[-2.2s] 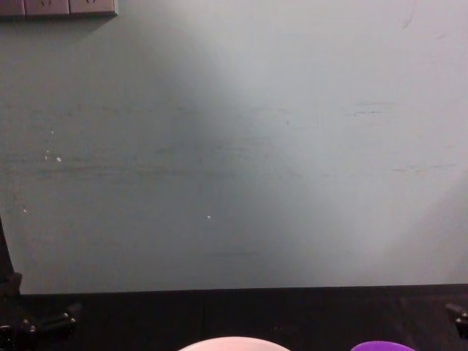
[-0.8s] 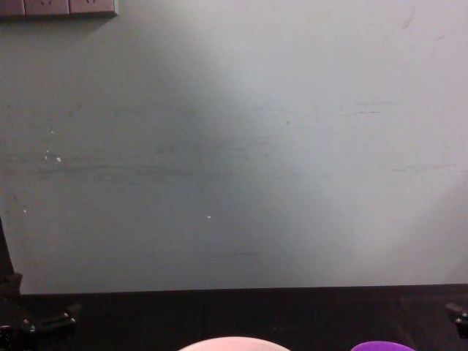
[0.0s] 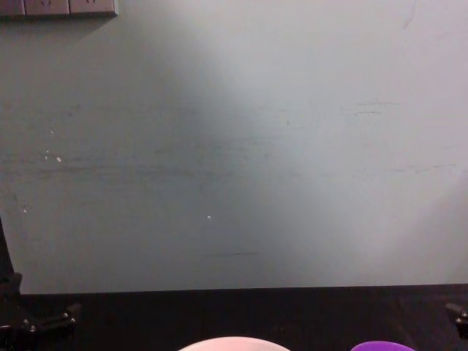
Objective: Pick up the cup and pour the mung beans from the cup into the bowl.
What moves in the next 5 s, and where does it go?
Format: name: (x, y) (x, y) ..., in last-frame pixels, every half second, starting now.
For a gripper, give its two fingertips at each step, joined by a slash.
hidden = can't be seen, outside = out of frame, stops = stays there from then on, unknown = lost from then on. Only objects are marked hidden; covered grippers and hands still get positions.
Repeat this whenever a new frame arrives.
purple plastic cup: (382, 347) (382, 347) (382, 347) (382, 347) (382, 347) (382, 347) (382, 347) (382, 347) (385, 344) (392, 309) (389, 284)
right gripper: (449, 309)/(467, 282) (450, 310)/(467, 282) (453, 311)/(467, 283) outside outside outside outside outside outside (350, 292)/(395, 269) (345, 273)/(391, 251)

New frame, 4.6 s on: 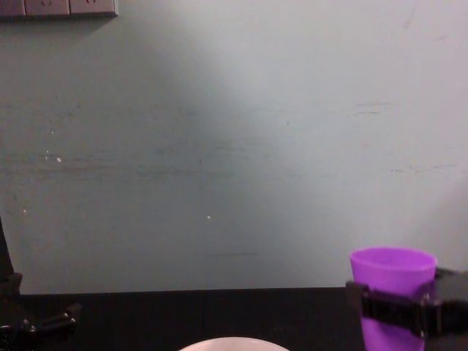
purple plastic cup: (393, 301) (388, 280) stops
right gripper: (350, 292)/(395, 269) (344, 268)/(390, 246) stops

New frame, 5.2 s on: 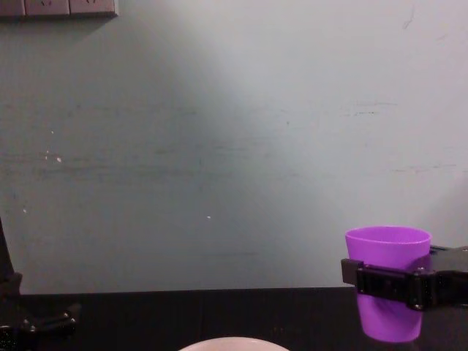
purple plastic cup: (389, 282) (369, 278) (350, 274) (330, 274) (312, 288) (293, 302) (279, 312) (272, 315) (265, 318) stops
right gripper: (345, 271)/(390, 249) (327, 278)/(372, 243) (310, 285)/(353, 238) (293, 294)/(334, 237) (281, 312)/(308, 254) (268, 331)/(283, 270) (259, 342)/(264, 281) (255, 344)/(254, 283) (250, 346)/(244, 285) (250, 348)/(239, 287) (253, 348)/(240, 289)

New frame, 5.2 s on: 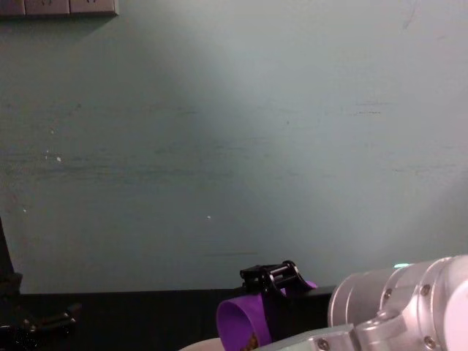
purple plastic cup: (264, 318) (263, 318) (260, 317) (260, 317) (261, 316) (263, 314) (263, 314) (261, 313) (260, 310) (259, 306) (257, 298)
right gripper: (254, 349)/(240, 290) (254, 349)/(238, 290) (252, 348)/(236, 290) (252, 348)/(235, 290) (253, 348)/(236, 290) (255, 346)/(235, 288) (256, 346)/(233, 289) (256, 344)/(231, 288) (257, 339)/(225, 288) (260, 331)/(219, 287) (262, 322)/(211, 285)

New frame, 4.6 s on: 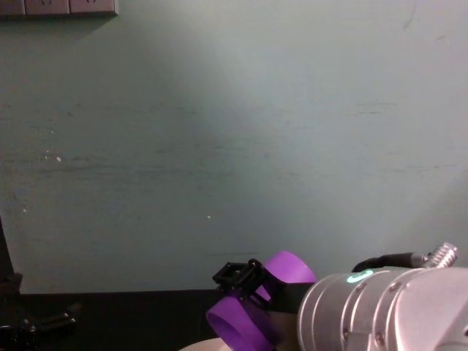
purple plastic cup: (260, 304) (257, 296) (261, 276) (298, 247) (338, 257) (357, 310) (377, 334) (377, 339) (381, 341) stops
right gripper: (262, 329)/(219, 287) (263, 320)/(209, 285) (252, 303)/(224, 249) (274, 273)/(283, 214) (301, 269)/(340, 221) (320, 317)/(365, 282) (339, 350)/(385, 336) (335, 350)/(388, 344) (341, 308)/(382, 274) (334, 224)/(385, 199) (407, 238)/(463, 219)

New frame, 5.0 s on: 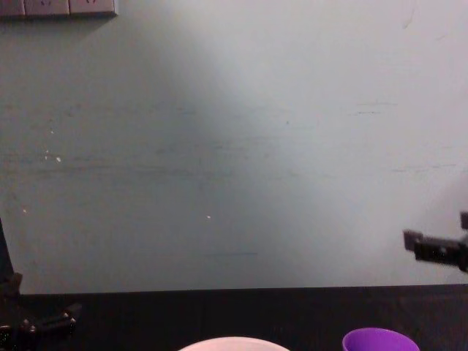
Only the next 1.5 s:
right gripper: (407, 238)/(463, 219) (429, 293)/(467, 266) (432, 302)/(467, 274) (431, 301)/(467, 274)

